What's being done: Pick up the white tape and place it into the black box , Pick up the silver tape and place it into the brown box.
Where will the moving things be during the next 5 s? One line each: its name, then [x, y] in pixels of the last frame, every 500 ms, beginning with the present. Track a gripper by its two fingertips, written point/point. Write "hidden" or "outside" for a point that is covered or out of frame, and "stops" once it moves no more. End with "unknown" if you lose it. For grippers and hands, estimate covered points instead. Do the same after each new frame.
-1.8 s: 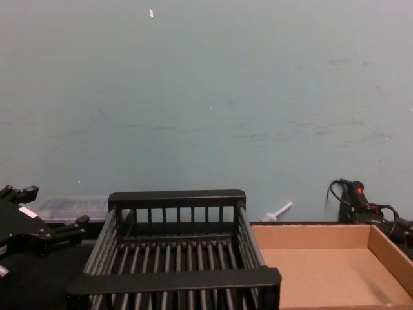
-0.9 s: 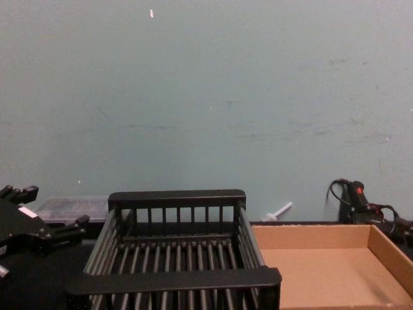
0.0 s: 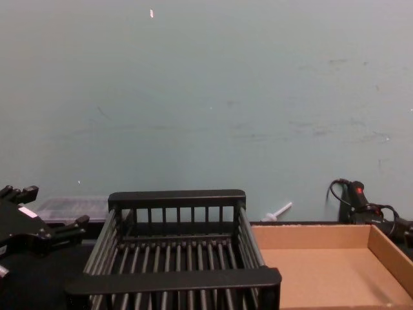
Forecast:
robot's right gripper: [401, 218]/outside [400, 216]/outside [409, 220]/outside [406, 242]/outside [398, 302]/outside outside outside outside outside outside outside

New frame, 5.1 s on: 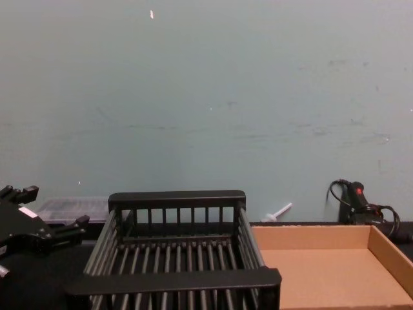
silver tape roll: hidden hidden hidden [412, 309] [404, 270] [379, 246] [356, 249] [345, 258] [342, 282] stops
robot's right gripper: outside outside outside outside outside [386, 224]/[394, 219] [358, 233]/[366, 230] [350, 241]/[358, 238] [341, 243]/[363, 234] [333, 246]/[372, 231] [333, 247]/[373, 231]

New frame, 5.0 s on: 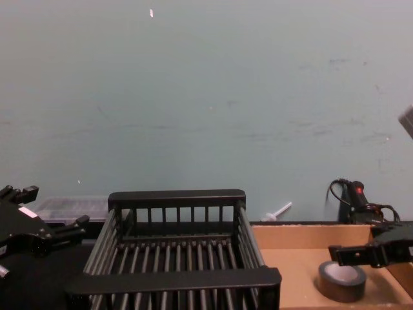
robot's right gripper: [333, 247]/[373, 231] [334, 239]/[374, 221] [351, 266]/[388, 240] outside/[365, 305] outside outside outside outside outside outside outside

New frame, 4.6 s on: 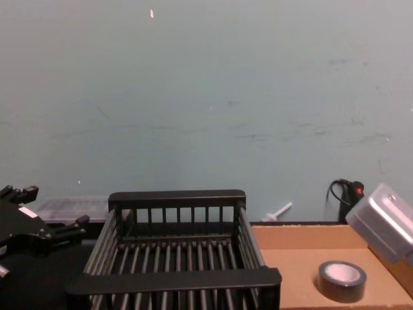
white tape roll: hidden hidden hidden hidden hidden hidden hidden hidden [274, 241] [234, 212] [198, 219]
robot's right gripper: outside outside outside outside outside outside outside [307, 265]/[311, 260] [289, 207]/[294, 204] [251, 176]/[255, 173] [212, 187]/[217, 185]

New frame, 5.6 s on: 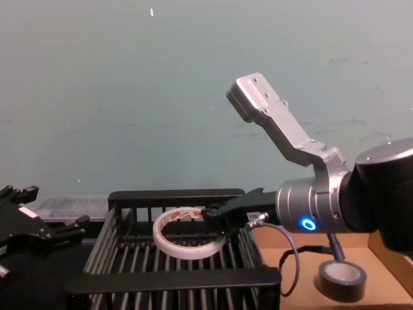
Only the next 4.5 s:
white tape roll: [189, 233] [193, 273] stops
robot's right gripper: [207, 209]/[212, 207] [200, 211]/[215, 203] [190, 216]/[223, 198] [193, 209]/[232, 190] [239, 180]/[278, 160] [312, 169]/[356, 151] [333, 185]/[378, 166] stops

